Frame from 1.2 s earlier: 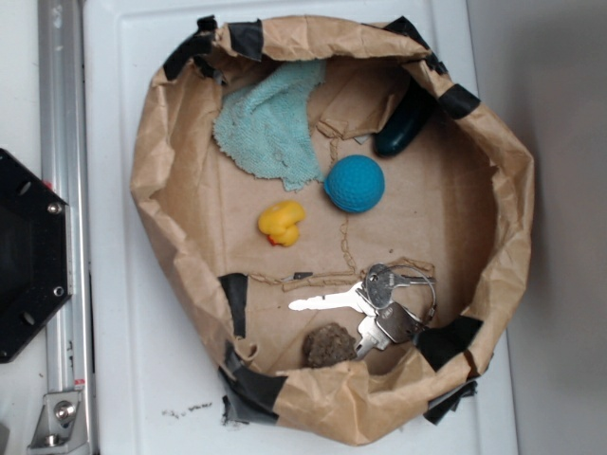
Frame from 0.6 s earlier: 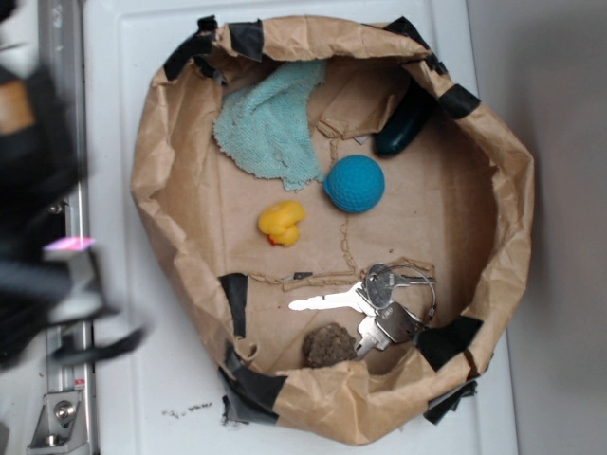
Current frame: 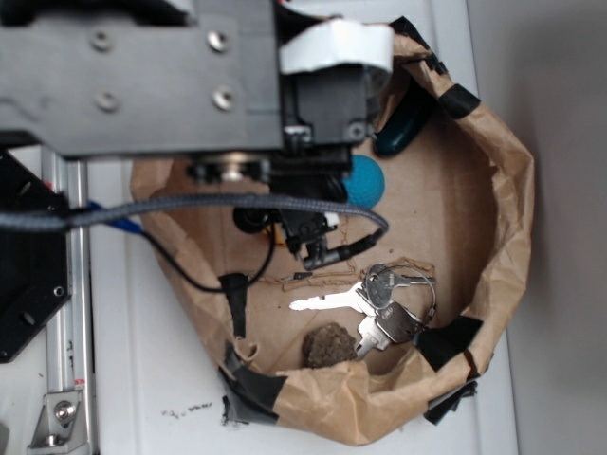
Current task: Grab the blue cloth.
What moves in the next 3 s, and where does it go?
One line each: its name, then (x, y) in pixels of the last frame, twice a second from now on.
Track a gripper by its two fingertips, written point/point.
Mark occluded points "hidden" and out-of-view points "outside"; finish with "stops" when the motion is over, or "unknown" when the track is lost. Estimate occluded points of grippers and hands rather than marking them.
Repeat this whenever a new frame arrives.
yellow rubber duck: (281, 224) hidden hidden (243, 193) (248, 207) (250, 212) (250, 212)
robot's right gripper: (269, 84)/(309, 193) (268, 120)/(296, 210) (241, 60)/(273, 147) (234, 32)/(266, 116) (265, 52)/(285, 133) (270, 74)/(283, 122) (265, 87)/(272, 114)

